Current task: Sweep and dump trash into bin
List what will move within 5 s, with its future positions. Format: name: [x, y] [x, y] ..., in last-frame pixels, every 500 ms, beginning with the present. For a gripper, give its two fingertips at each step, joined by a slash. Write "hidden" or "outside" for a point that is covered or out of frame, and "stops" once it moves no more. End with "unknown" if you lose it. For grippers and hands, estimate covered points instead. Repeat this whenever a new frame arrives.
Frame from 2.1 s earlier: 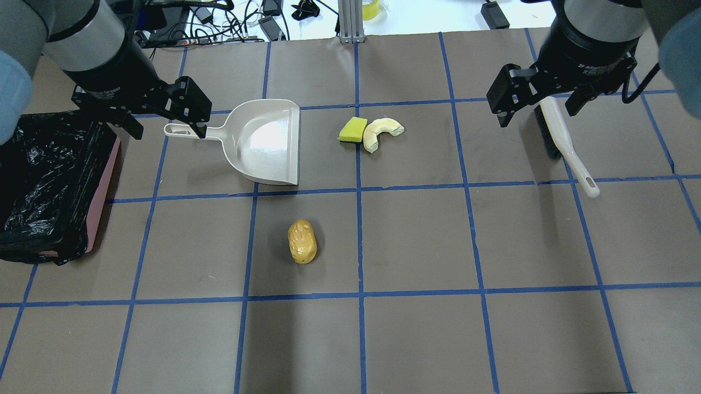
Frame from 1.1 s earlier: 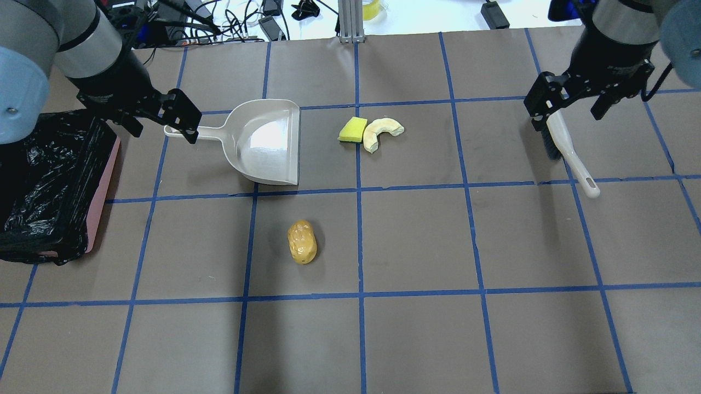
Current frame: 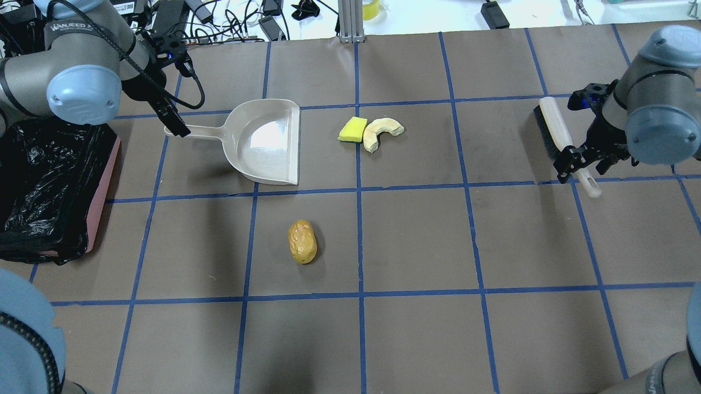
beige dustpan: [254, 140] [254, 140] [254, 140] [254, 140] [256, 135] [258, 136] [259, 138] [259, 141] [257, 142] [254, 147] [249, 162]
white hand brush with black bristles: [562, 142] [562, 142] [558, 138] [504, 135] [436, 133] [381, 135] [339, 139] [301, 144] [283, 140] [302, 134] [314, 186]
yellow sponge piece: [353, 130] [353, 130] [353, 130] [353, 130] [353, 130] [330, 135] [303, 133] [277, 127] [260, 126] [256, 128] [252, 142]
pale curved bread piece: [381, 132] [381, 132] [381, 132] [381, 132] [381, 132] [355, 136] hidden hidden hidden [271, 132] [268, 147]
robot's left gripper: [170, 106]/[187, 134] [189, 106]/[192, 137] [198, 115]/[198, 144] [199, 121]/[199, 145] [201, 132]/[201, 143] [203, 133]/[202, 144] [203, 134]/[202, 145] [205, 136]/[204, 147] [203, 136]/[203, 147] [199, 139]/[198, 151] [184, 153]/[182, 164]
robot's right gripper: [562, 180]/[598, 173] [568, 185]/[592, 180] [579, 175]/[590, 173] [524, 170]/[536, 169] [441, 174]/[452, 172] [385, 173]/[396, 172] [349, 176]/[360, 176] [305, 188]/[316, 189] [276, 179]/[288, 181] [297, 172]/[309, 173] [344, 209]/[358, 209]

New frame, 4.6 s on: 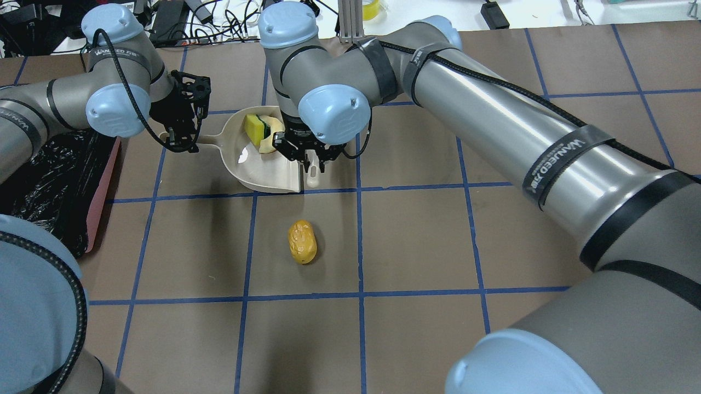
beige dustpan: [253, 148] [247, 167] [242, 186] [236, 202] [230, 214] [234, 214] [229, 210] [229, 206] [231, 201] [228, 196] [222, 190]
white hand brush with black bristles: [307, 132] [317, 204] [327, 275] [322, 304] [300, 288] [274, 260] [255, 248] [254, 238] [296, 191] [383, 147] [494, 115]
yellow sponge piece: [255, 128] [251, 146] [247, 165] [242, 177] [238, 183] hidden hidden hidden [226, 177] [221, 175] [212, 170]
pale curved bread piece: [271, 132] [267, 152] [263, 171] [261, 181] hidden hidden hidden hidden [243, 183] [239, 180] [231, 174]
golden-brown potato: [302, 242] hidden hidden hidden hidden hidden hidden [229, 228] [230, 222] [228, 216] [223, 212]
robot's left gripper: [197, 141]/[195, 152] [181, 158]/[179, 170] [181, 179]/[178, 191] [183, 193]/[180, 206] [175, 201]/[171, 214] [178, 206]/[175, 219] [176, 203]/[173, 216] [174, 197]/[171, 210] [175, 196]/[173, 209] [172, 195]/[170, 208] [163, 196]/[163, 208]
robot's right gripper: [310, 171]/[322, 171] [356, 236]/[370, 236] [338, 330]/[352, 334] [298, 344]/[310, 351] [278, 325]/[290, 331] [258, 294]/[270, 298] [239, 283]/[252, 285] [252, 278]/[265, 277] [288, 247]/[302, 247] [388, 173]/[401, 173] [501, 150]/[513, 149]

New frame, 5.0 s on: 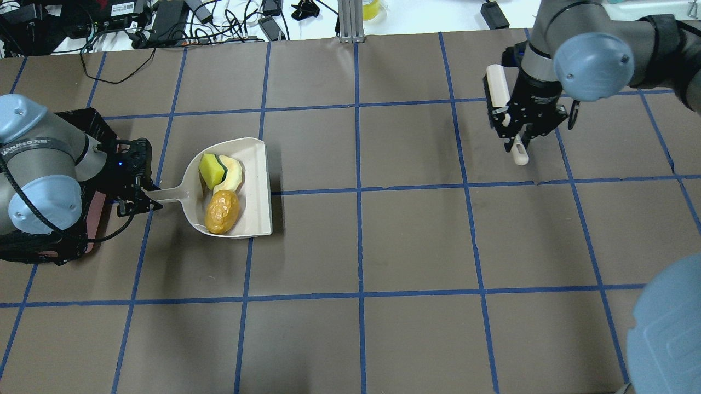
beige dustpan: [221, 189] [181, 174] [103, 154] [47, 159] [2, 171] [2, 177] [8, 172] [23, 150] [49, 128] [143, 114] [223, 118]
white hand brush with black bristles: [504, 112] [554, 117] [561, 132] [560, 137] stops
yellow sponge piece: [211, 170] [169, 157] [89, 139] hidden hidden hidden [16, 155] [23, 175] [30, 191] stops
pale curved bread piece: [230, 174] [189, 160] [112, 142] hidden hidden hidden [53, 165] hidden hidden [69, 160] [69, 160]
golden-brown potato: [222, 211] [182, 197] [104, 177] hidden hidden hidden [57, 205] stops
robot's left gripper: [162, 195]/[161, 208] [125, 190]/[125, 203] [41, 173]/[41, 186] outside outside outside outside outside outside [80, 106]/[78, 120] [169, 121]/[168, 132]
robot's right gripper: [509, 150]/[522, 150] [568, 156]/[580, 155] [573, 172]/[585, 171] [572, 176]/[584, 174] [563, 168]/[597, 164] [568, 138]/[614, 133] [550, 98]/[609, 97] [498, 95]/[562, 92] [490, 88]/[553, 83] stops

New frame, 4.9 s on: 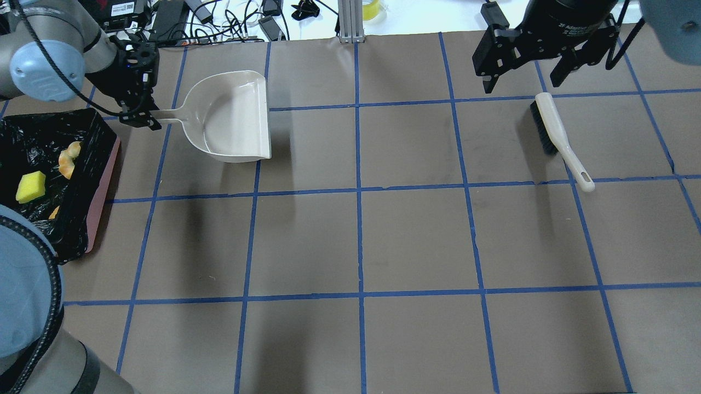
beige dustpan: [220, 116] [232, 125] [244, 134] [251, 140] stops
robot's left gripper: [160, 118]/[159, 130] [185, 125]/[184, 136] [195, 132]/[193, 143] [196, 136]/[194, 146] [196, 135]/[194, 146] [197, 124]/[193, 148] [196, 103]/[199, 136] [180, 103]/[205, 131] [148, 119]/[197, 131] [151, 127]/[208, 130] [151, 129]/[208, 131]

